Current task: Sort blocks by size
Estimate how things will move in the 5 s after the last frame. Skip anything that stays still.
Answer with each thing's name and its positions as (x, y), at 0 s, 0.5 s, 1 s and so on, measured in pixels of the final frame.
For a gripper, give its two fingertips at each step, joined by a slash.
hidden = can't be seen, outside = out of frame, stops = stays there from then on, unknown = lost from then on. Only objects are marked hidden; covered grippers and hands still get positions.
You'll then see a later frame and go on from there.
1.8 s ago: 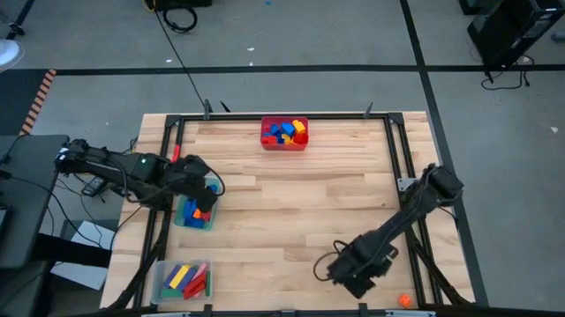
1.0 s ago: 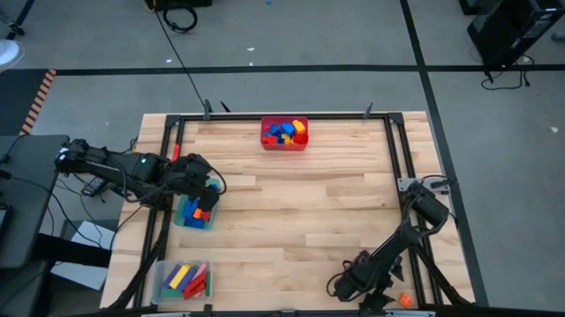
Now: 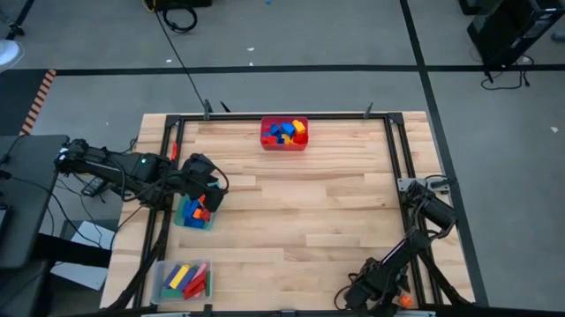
small orange block: (404, 300) (405, 302) hidden (290, 214) (289, 212) (286, 210) (286, 210) (286, 210) hidden hidden hidden
robot's left gripper: (219, 180)/(228, 192) (219, 183)/(228, 194) (219, 183)/(228, 194) (221, 181)/(231, 192) (233, 178)/(239, 192) (232, 179)/(239, 192) (257, 194)/(263, 209) (279, 202)/(285, 216) (283, 204)/(288, 216) (286, 207)/(288, 214) (253, 202)/(257, 208)
robot's right gripper: (406, 312)/(412, 295) (407, 310)/(409, 301) (380, 284)/(385, 278) (333, 241)/(336, 239) (323, 223)/(325, 222) (290, 209)/(299, 199) (307, 208)/(317, 194) (321, 229)/(329, 215) (326, 238)/(334, 225) stops

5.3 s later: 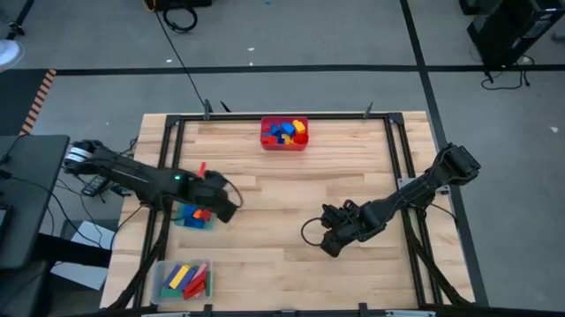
robot's left gripper: (223, 199)/(229, 204) (194, 192)/(201, 197) (193, 192)/(200, 197) (194, 188)/(201, 194) (193, 185)/(202, 197) (216, 187)/(221, 201) (235, 182)/(239, 197) (239, 177)/(244, 192) (244, 176)/(249, 192) (240, 168)/(247, 184) (229, 170)/(232, 186)
robot's right gripper: (324, 235)/(332, 222) (319, 234)/(326, 221) (313, 233)/(322, 222) (313, 232)/(323, 223) (313, 232)/(323, 223) (316, 240)/(321, 226) (316, 216)/(317, 202) (340, 196)/(339, 182) (348, 187)/(348, 173) stops

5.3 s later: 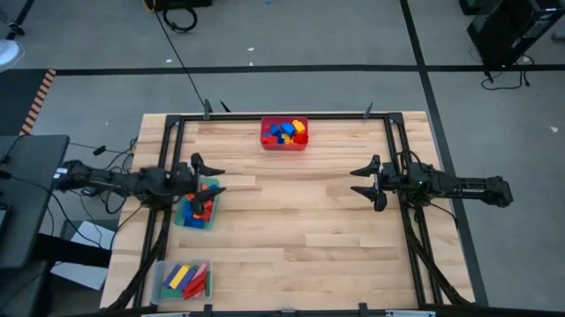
robot's left gripper: (226, 173)/(226, 189) (214, 170)/(214, 187) (220, 190)/(215, 207) stops

